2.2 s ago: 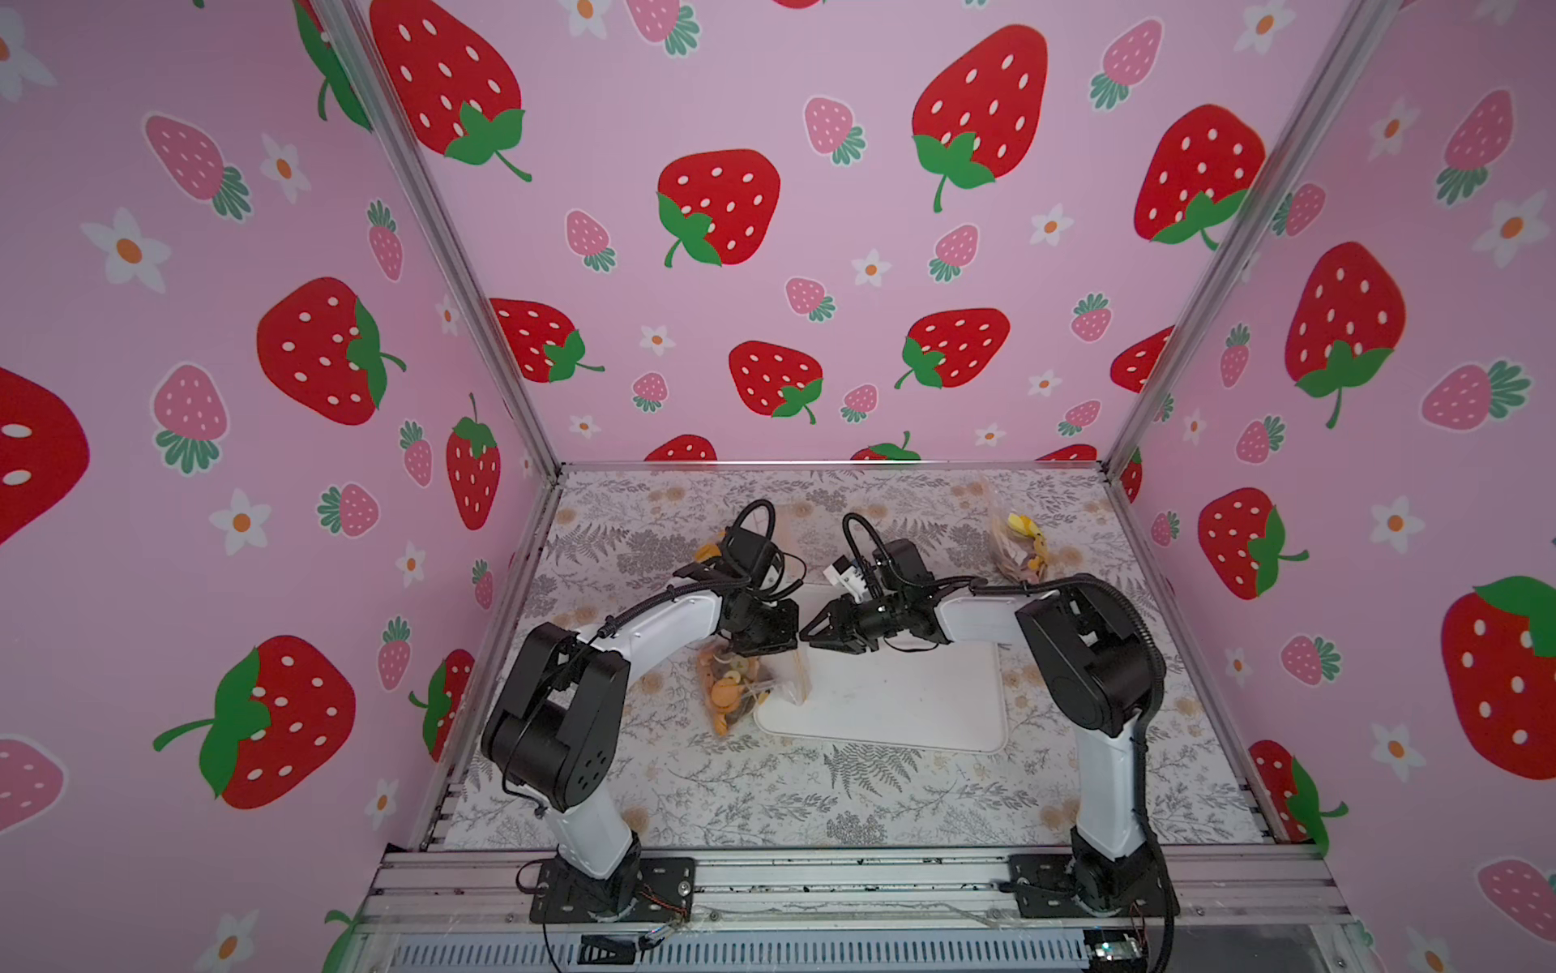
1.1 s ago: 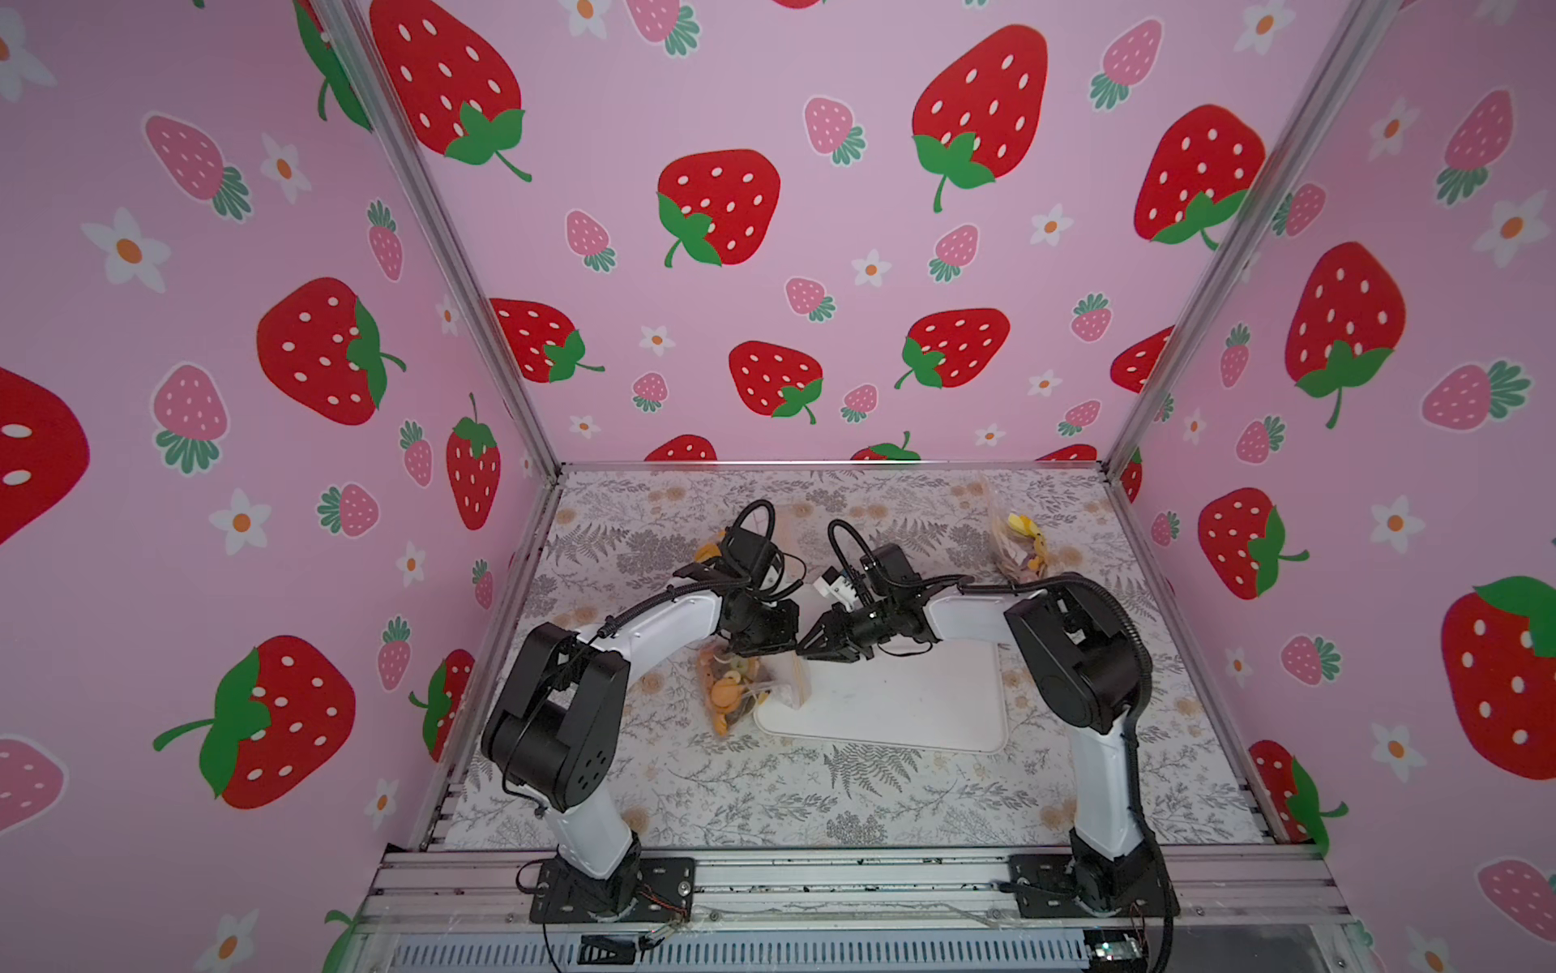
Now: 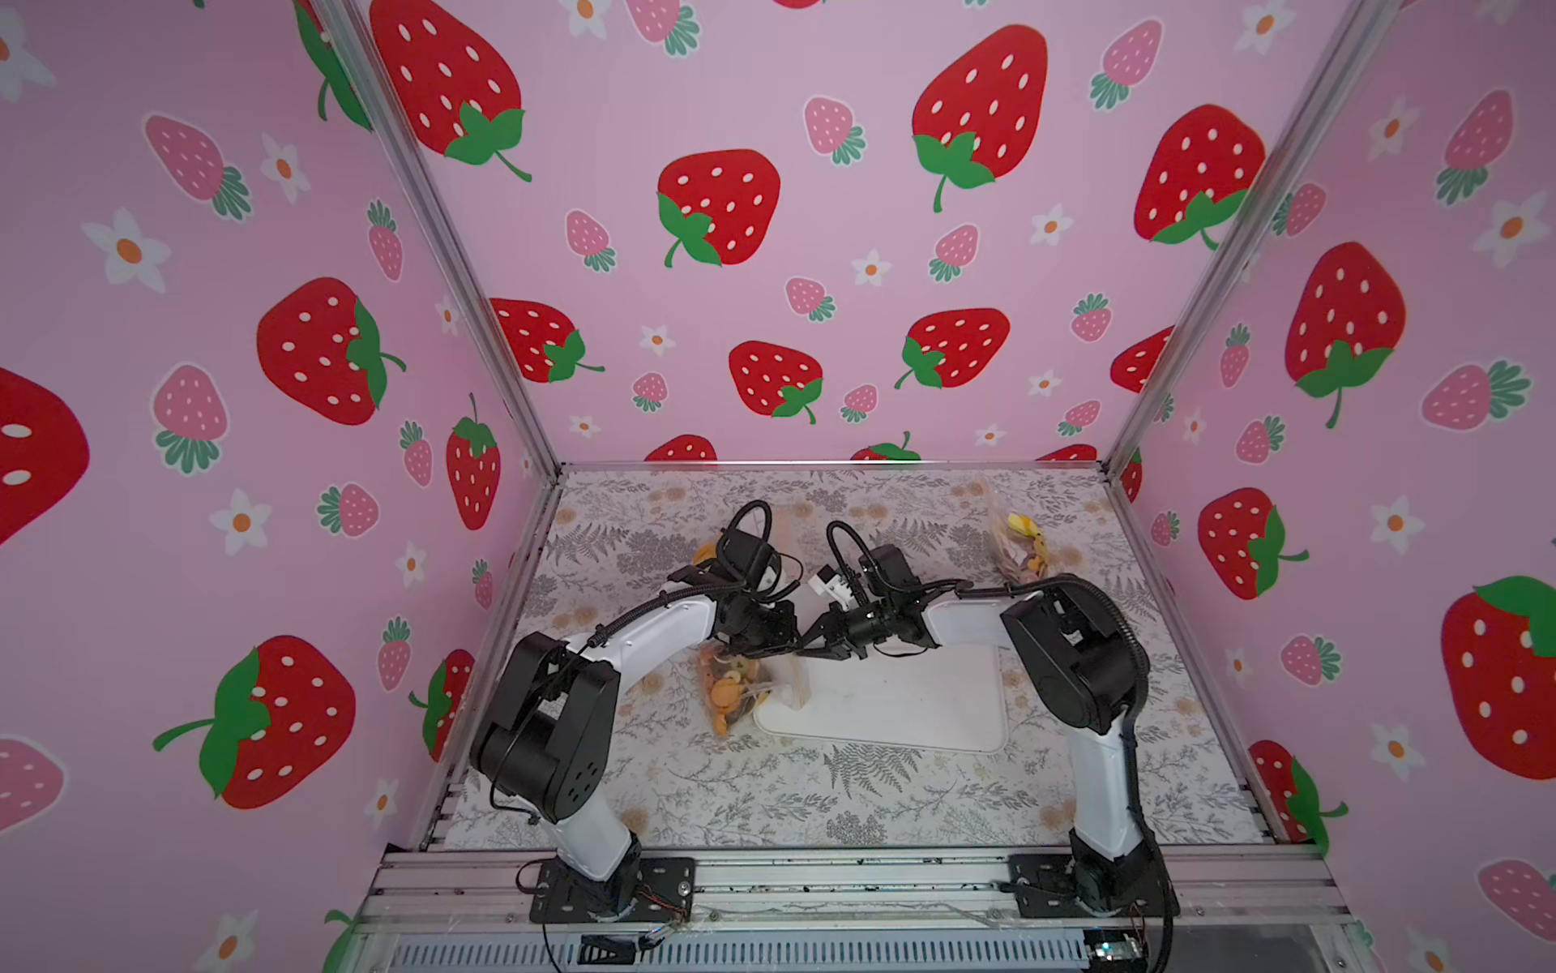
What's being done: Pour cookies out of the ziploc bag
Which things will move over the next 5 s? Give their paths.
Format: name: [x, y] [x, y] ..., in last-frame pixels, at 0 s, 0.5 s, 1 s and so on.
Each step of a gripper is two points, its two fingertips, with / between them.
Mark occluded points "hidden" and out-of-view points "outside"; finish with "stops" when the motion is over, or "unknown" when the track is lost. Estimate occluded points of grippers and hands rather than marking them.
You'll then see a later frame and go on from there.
robot's left gripper: [789, 649]/[803, 646] [794, 657]/[801, 656] [795, 663]/[795, 663] [788, 657]/[788, 657] [777, 647]/[778, 646] [765, 644]/[766, 644] [762, 633]/[763, 633] [762, 633]/[762, 633] [757, 623]/[757, 623] [757, 620]/[761, 619] [677, 697]/[734, 679]
robot's right gripper: [791, 652]/[792, 652] [789, 648]/[790, 648] [793, 652]/[794, 652] [802, 661]/[803, 661] [806, 644]/[808, 645] [819, 649]/[820, 649] [830, 653]/[843, 650] [797, 643]/[820, 623] [779, 670]/[793, 657] [777, 670]/[780, 668] [785, 653]/[785, 653]

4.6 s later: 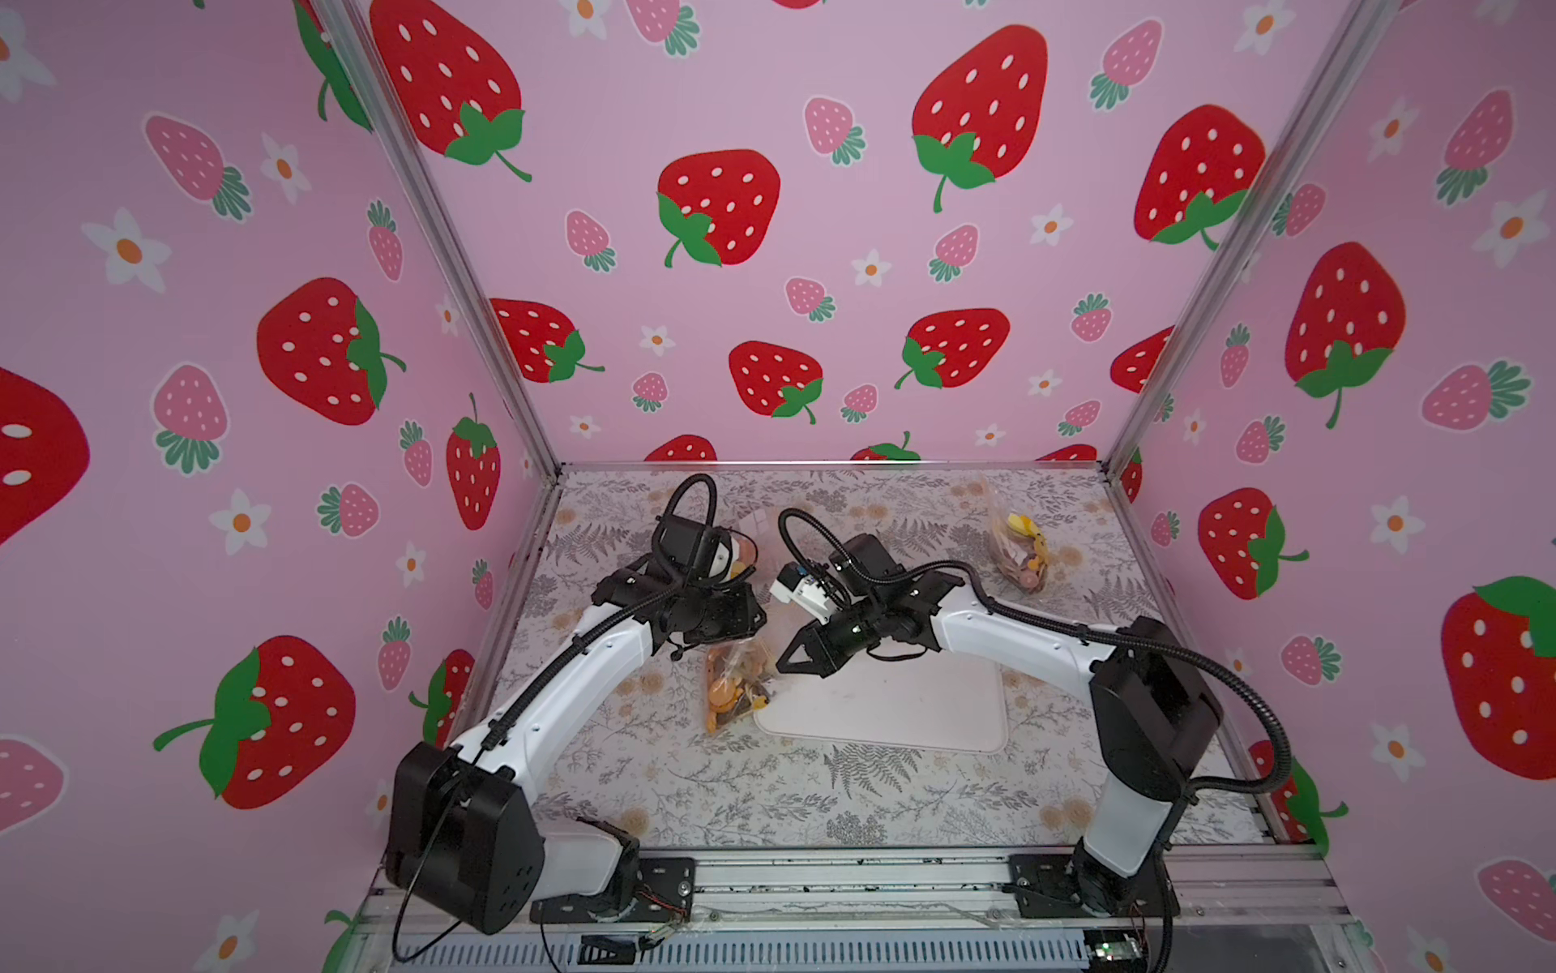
clear ziploc bag with yellow print: [742, 679] [747, 675] [754, 674] [756, 674] [761, 674] [768, 675] [775, 676] [788, 665] [795, 656] [789, 654] [783, 650]
assorted small round cookies: [734, 693] [740, 689] [744, 688] [744, 690] [747, 691] [751, 692] [756, 693] [769, 682] [778, 672] stops
robot's left gripper: [747, 623]/[764, 619] [676, 708]/[732, 690] [698, 708]/[754, 699] [711, 700]/[743, 698] [730, 687]/[731, 687] [726, 683]/[726, 683] [748, 663]/[749, 663] [796, 657]/[796, 657] [805, 645]/[806, 645] [803, 629]/[804, 629] [804, 628]/[804, 628]
robot's right gripper: [777, 669]/[779, 667] [787, 648]/[787, 647] [793, 639]/[794, 638] [794, 644]/[796, 643] [796, 642]/[797, 642] [798, 641]/[799, 641] [821, 630]/[822, 630] [860, 638]/[861, 638] [864, 632]/[890, 639] [818, 655]/[835, 655] [804, 654]/[822, 654]

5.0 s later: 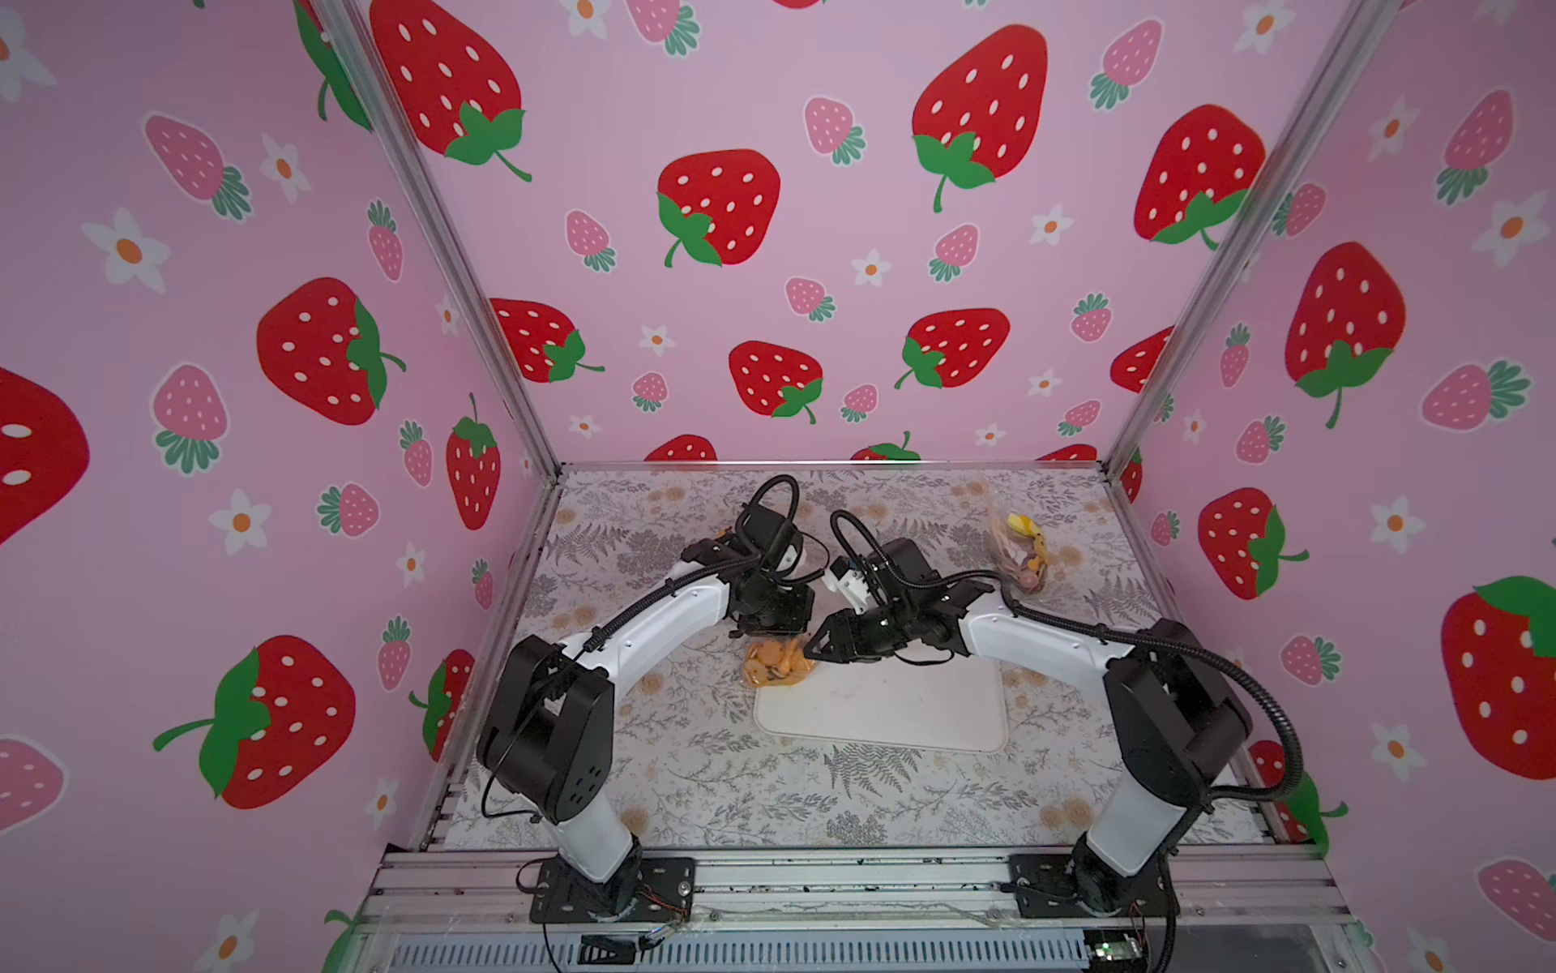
robot's left gripper: [804, 628]/[804, 628] [803, 630]/[803, 630] [786, 630]/[814, 630] [719, 665]/[777, 657] [708, 685]/[765, 673] [701, 674]/[755, 663] [728, 681]/[779, 682] [744, 689]/[797, 697] [761, 675]/[801, 684] [777, 674]/[797, 679] [789, 672]/[790, 672]
robot's right gripper: [803, 654]/[821, 654] [807, 658]/[810, 658] [800, 653]/[801, 653] [801, 657]/[802, 657] [792, 676]/[794, 676] [789, 658]/[790, 658] [790, 643]/[791, 644] [793, 641]/[794, 642] stops

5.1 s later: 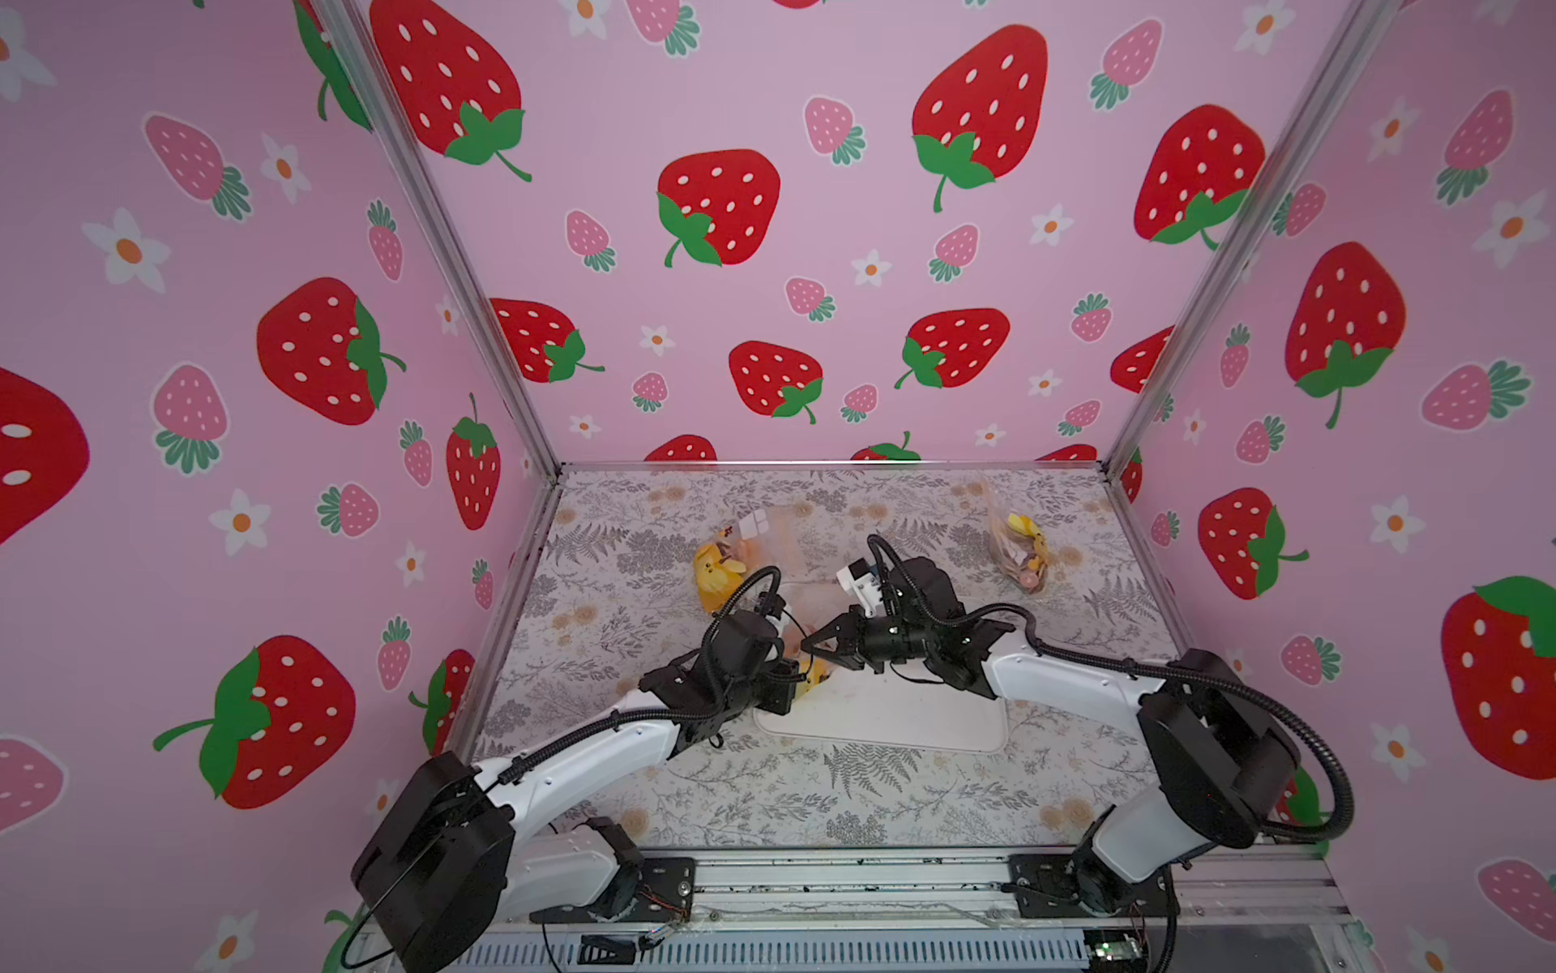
clear ziploc bag with yellow print: [807, 647] [812, 645] [814, 642] [817, 647] [815, 656] [811, 660] [813, 664] [828, 673] [849, 677] [884, 665] [886, 611]
assorted small round cookies: [800, 664] [805, 657] [807, 652] [807, 662] [809, 668] [808, 671] [811, 674] [829, 685] stops
robot's left gripper: [788, 670]/[789, 670] [783, 656]/[784, 656] [784, 655]/[784, 655] [801, 659]/[802, 659] [807, 651]/[808, 651] [807, 643]/[808, 643] [815, 643]/[816, 643] [839, 646]/[840, 646] [878, 638]/[879, 638] [911, 616]/[912, 616] [927, 585]/[928, 586]
robot's right gripper: [803, 644]/[804, 645] [805, 638]/[806, 638] [811, 634]/[813, 636] [878, 617]/[892, 630] [890, 623]/[915, 640] [898, 627]/[924, 645] [898, 627]/[924, 645] [915, 631]/[941, 650] [935, 634]/[965, 653] [963, 648]/[996, 669] [975, 660]/[1009, 682]

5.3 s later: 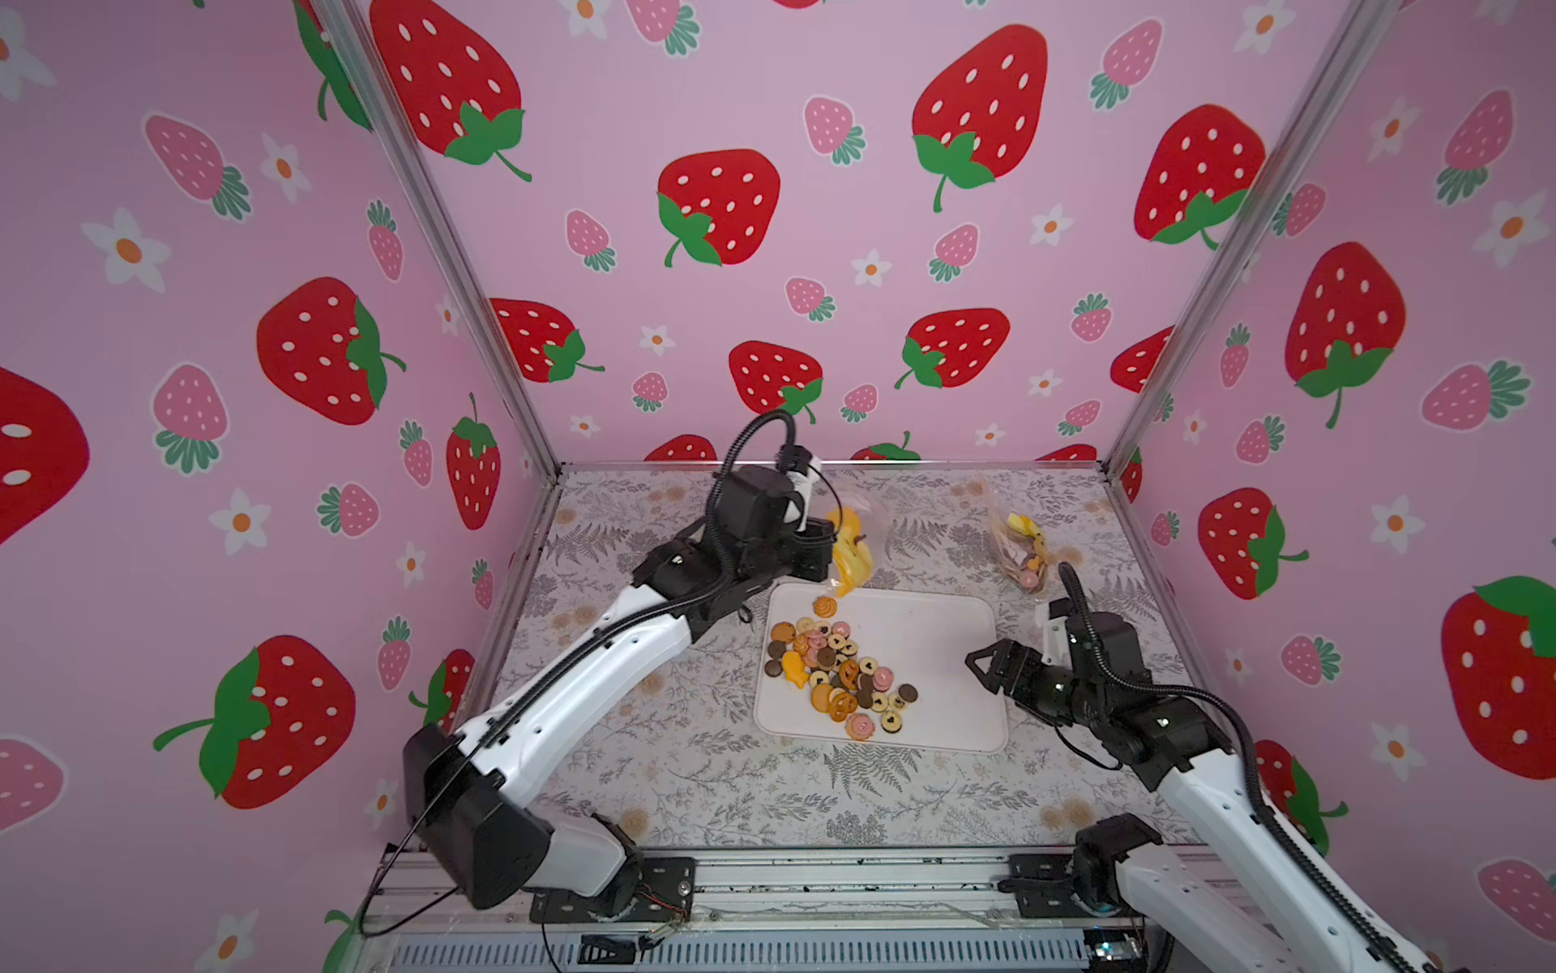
clear ziploc bag with yellow print: [844, 550] hidden hidden [616, 656] [610, 652] [610, 652] [610, 652] [610, 652] [610, 652] [608, 649] [601, 643]
clear ziploc bag with yellow print: hidden hidden [746, 555] [746, 555] [746, 555] [746, 555] [745, 556] [740, 573] [734, 607] [730, 641] [733, 655]
robot's left gripper: [832, 534]/[833, 534] [631, 637]/[632, 637] [604, 681]/[646, 658] [657, 562]/[719, 547] [670, 572]/[724, 551] [672, 575]/[726, 553] [670, 590]/[723, 567] [666, 590]/[719, 566] [662, 604]/[716, 580] [658, 622]/[713, 598] [694, 625]/[749, 610]
robot's right gripper: [969, 659]/[1004, 681] [937, 639]/[970, 659] [932, 633]/[965, 651] [904, 597]/[946, 615] [802, 536]/[835, 552] [785, 533]/[801, 547] [758, 543]/[767, 551] [760, 569]/[761, 570] [750, 601]/[751, 601] [751, 669]/[755, 670] [807, 643]/[833, 652]

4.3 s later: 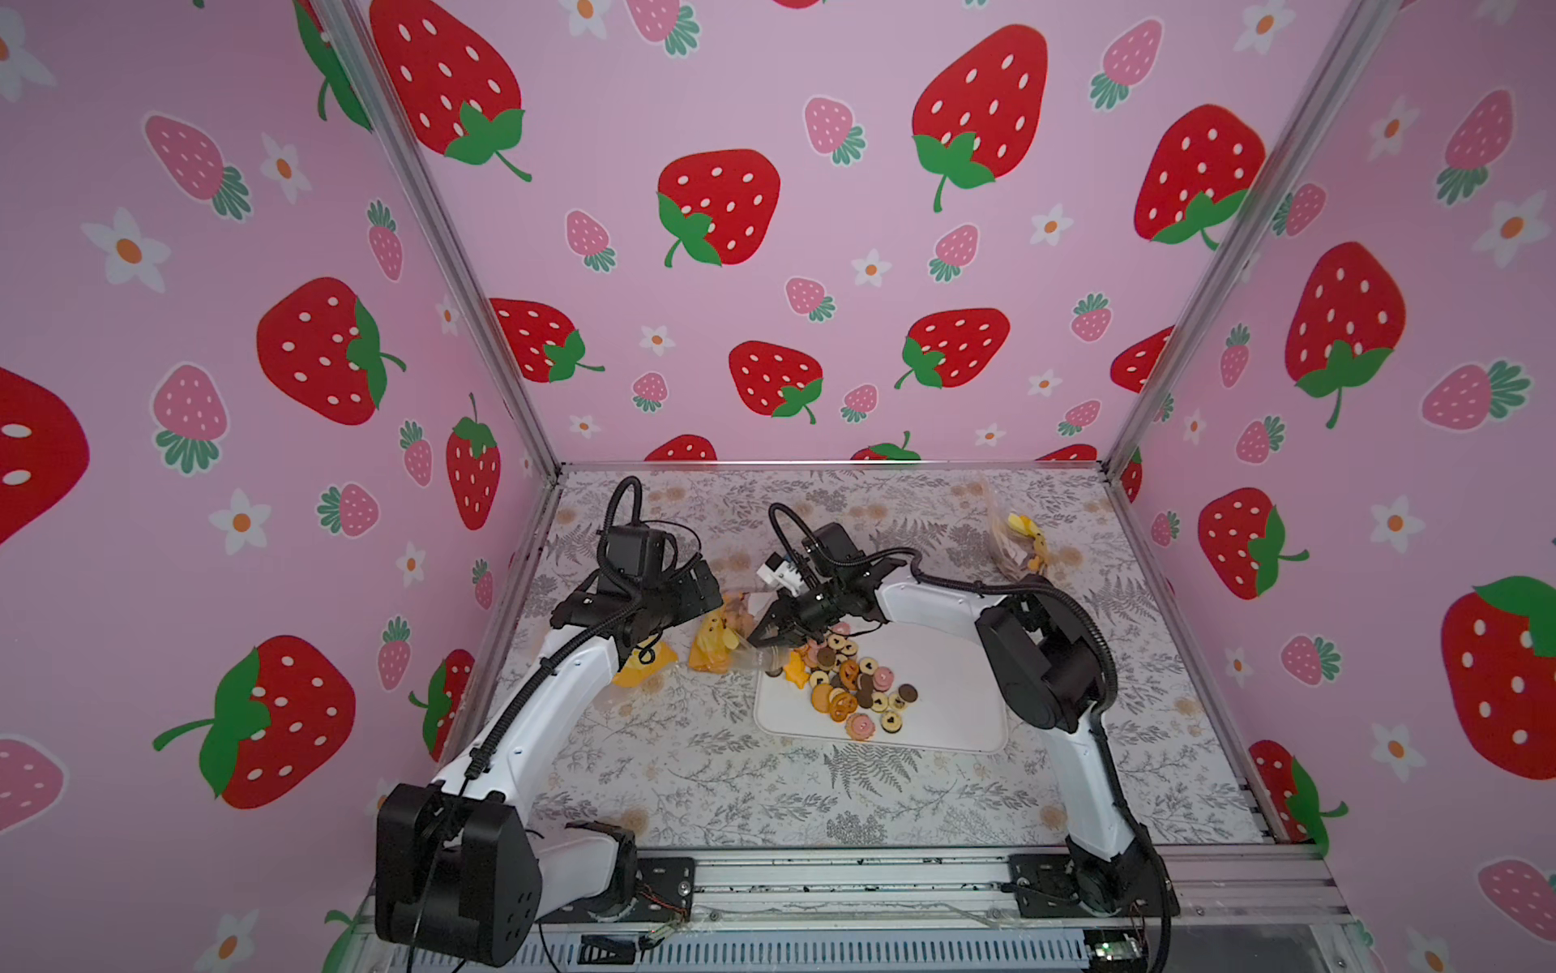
clear ziploc bag with yellow print: [729, 635] [732, 649] [734, 664] stops
robot's left gripper: [659, 609]/[713, 586] [669, 623]/[723, 600] [746, 629]/[803, 632] [757, 649]/[800, 661] [759, 651]/[798, 663] [760, 652]/[795, 663] [761, 651]/[786, 658] [765, 654]/[789, 661] [769, 663]/[784, 668] stops
robot's right gripper: [746, 644]/[748, 645] [764, 673]/[790, 679] [843, 642]/[875, 652] [852, 651]/[886, 661] [855, 652]/[889, 662] [856, 648]/[889, 660] [857, 648]/[889, 660] [852, 651]/[884, 664] [850, 650]/[882, 662] [825, 664]/[850, 672] [802, 652]/[817, 657]

